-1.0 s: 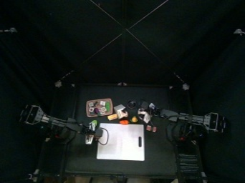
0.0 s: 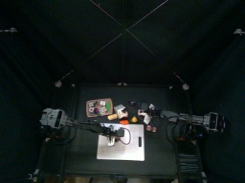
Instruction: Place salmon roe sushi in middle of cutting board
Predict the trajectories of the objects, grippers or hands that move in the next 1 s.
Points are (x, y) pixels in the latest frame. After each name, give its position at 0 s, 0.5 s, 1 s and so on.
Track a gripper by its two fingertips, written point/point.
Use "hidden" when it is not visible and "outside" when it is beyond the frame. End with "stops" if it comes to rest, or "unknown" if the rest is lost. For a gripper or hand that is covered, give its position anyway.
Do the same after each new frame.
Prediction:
salmon roe sushi: (118, 138) (124, 139) (124, 140)
left gripper: (117, 141)/(118, 136) (123, 143)/(124, 137) (123, 143)/(124, 138)

